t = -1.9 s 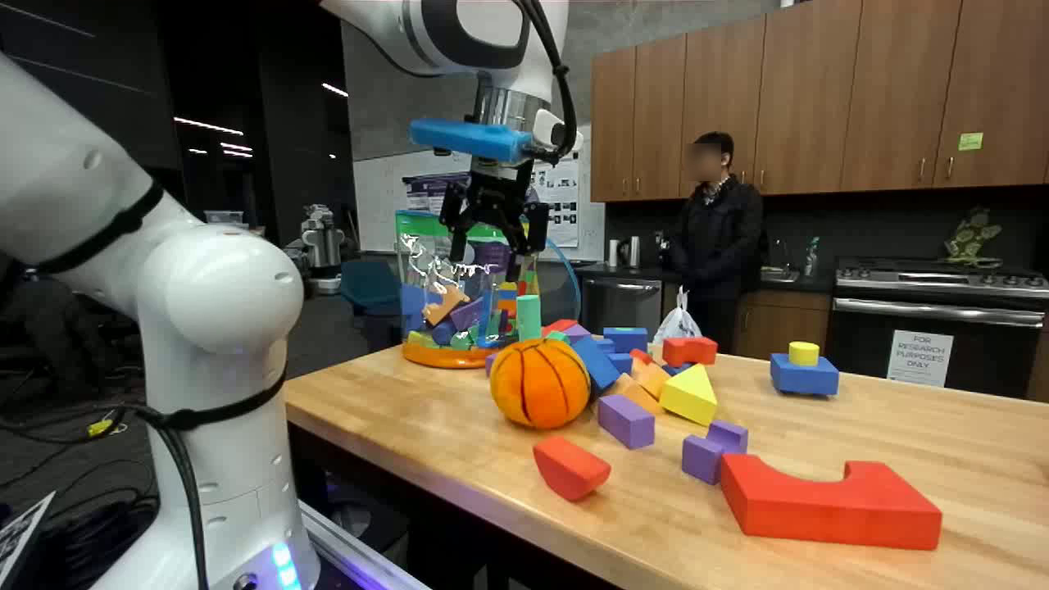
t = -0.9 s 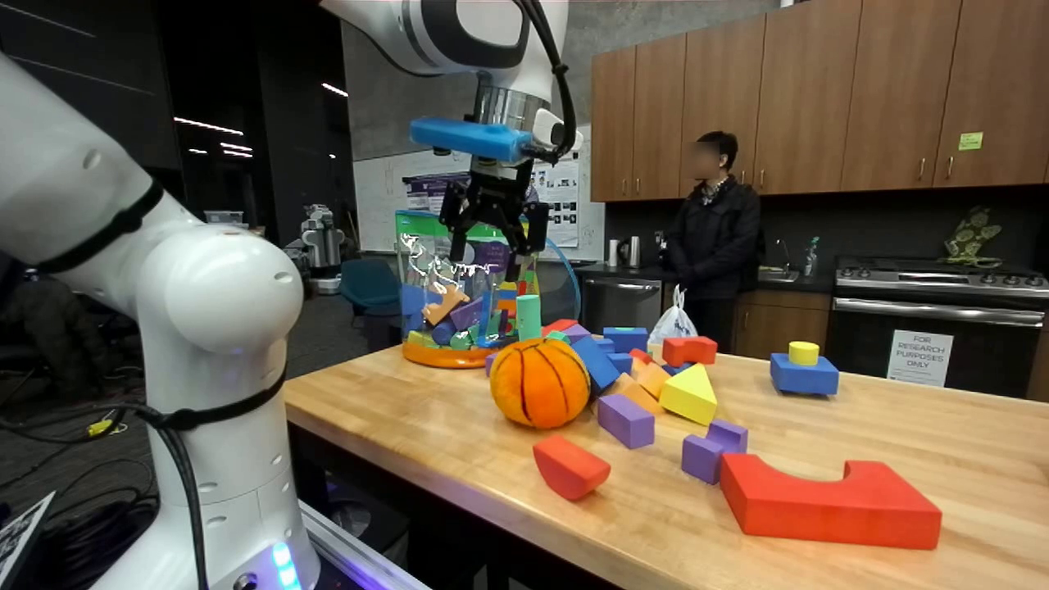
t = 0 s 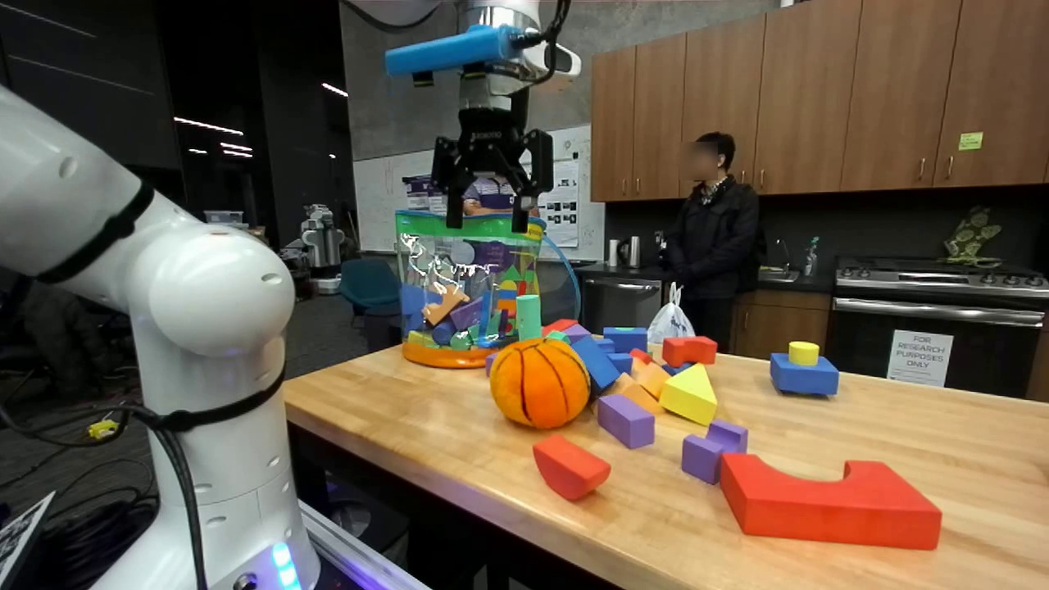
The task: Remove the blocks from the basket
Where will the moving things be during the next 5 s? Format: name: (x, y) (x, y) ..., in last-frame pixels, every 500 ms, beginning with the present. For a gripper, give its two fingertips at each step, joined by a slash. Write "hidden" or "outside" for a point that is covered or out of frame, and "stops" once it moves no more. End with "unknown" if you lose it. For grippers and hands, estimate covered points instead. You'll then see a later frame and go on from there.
gripper: (518, 238)/(458, 233) (538, 174)/(478, 183) (519, 149)/(466, 166) (485, 139)/(439, 161) (478, 144)/(434, 166) (478, 143)/(434, 165) (493, 124)/(451, 151) (513, 87)/(477, 118) (506, 121)/(471, 147) (504, 134)/(469, 158) (503, 152)/(468, 175)

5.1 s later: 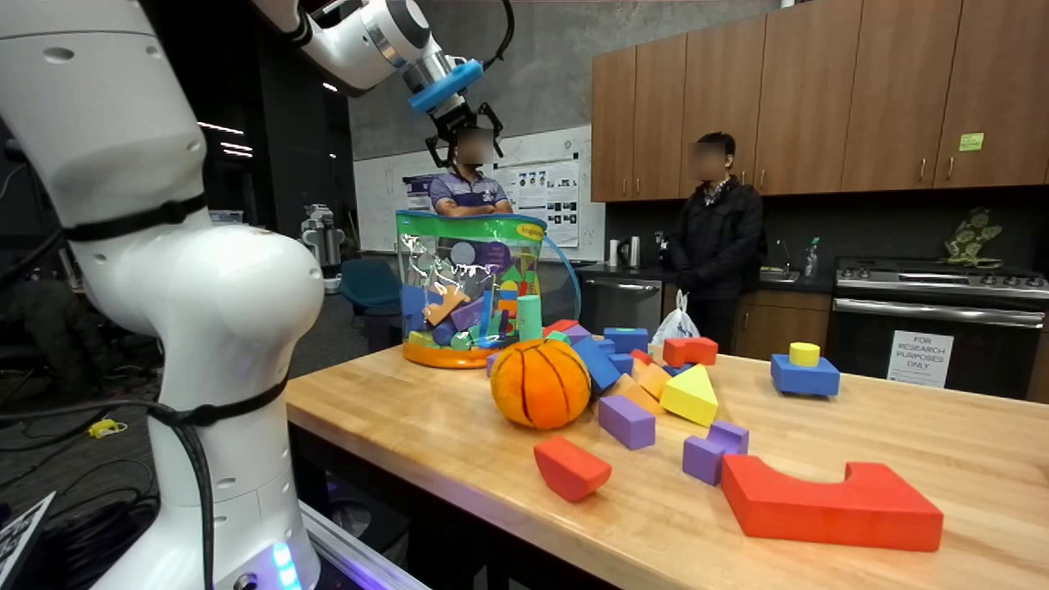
gripper: (502, 158)/(466, 180) (490, 189)/(454, 207) (473, 205)/(437, 218) (478, 213)/(441, 223) (483, 218)/(445, 228) (482, 227)/(443, 234) (481, 249)/(443, 254) (488, 263)/(450, 268) (493, 263)/(456, 268) (493, 263)/(457, 268) (492, 276)/(456, 280)

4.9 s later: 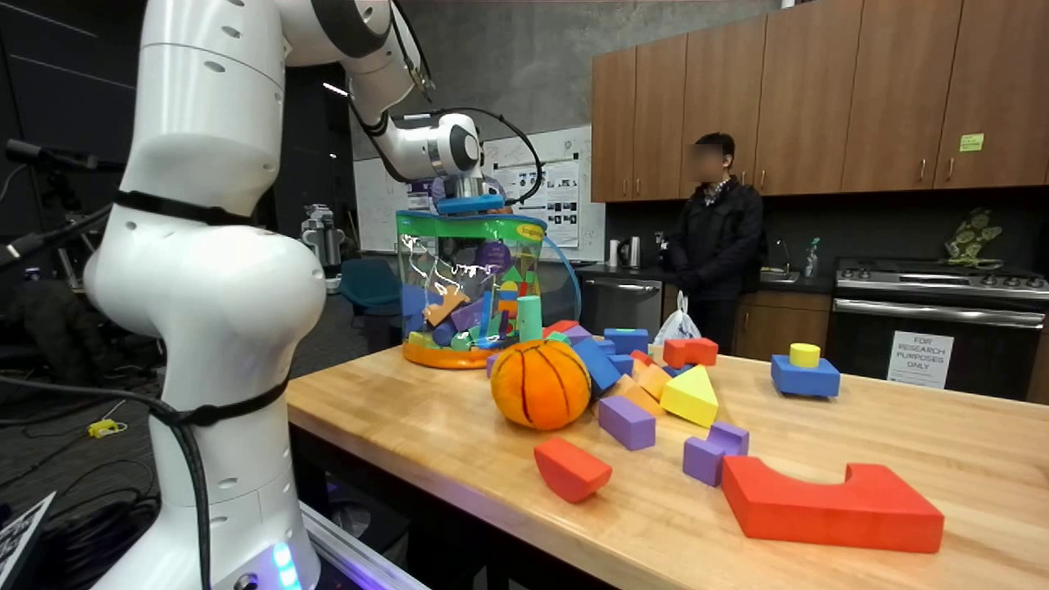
orange foam block: hidden hidden hidden hidden hidden hidden hidden (493, 231) (508, 218) (529, 209) (555, 210)
gripper: (493, 272)/(457, 277) (487, 293)/(450, 293) (479, 302)/(443, 298) (465, 305)/(439, 301) (462, 305)/(446, 303) (471, 296)/(455, 295) (490, 268)/(473, 269) (503, 240)/(486, 243) (518, 223)/(501, 226) (539, 205)/(522, 209) (563, 201)/(546, 205)

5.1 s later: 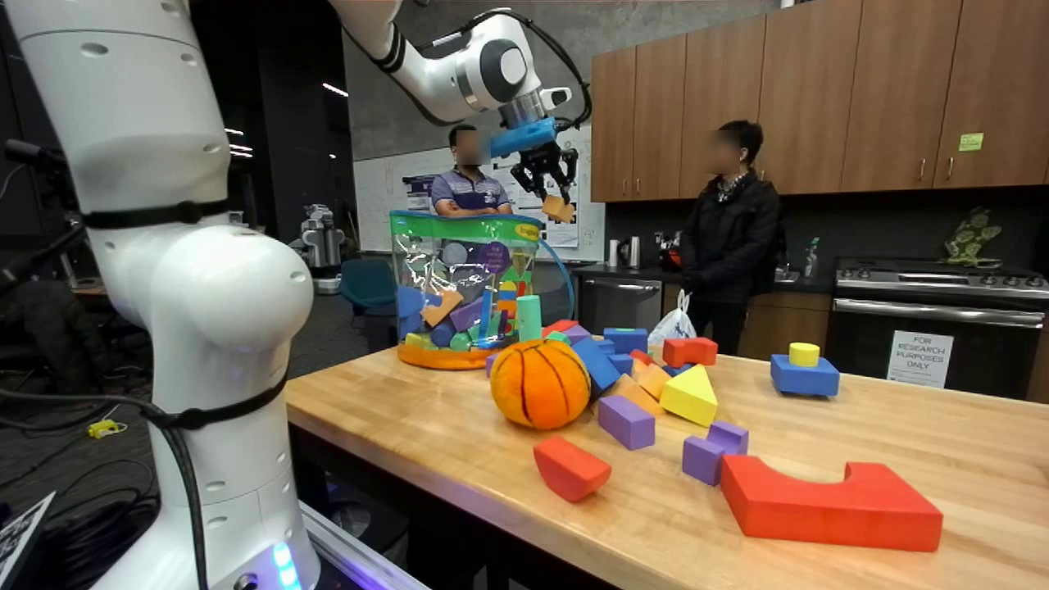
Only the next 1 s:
orange foam block: (559, 210) (566, 235) (573, 260)
gripper: (566, 203)/(549, 207) (589, 233)/(572, 234) (585, 258)/(568, 258)

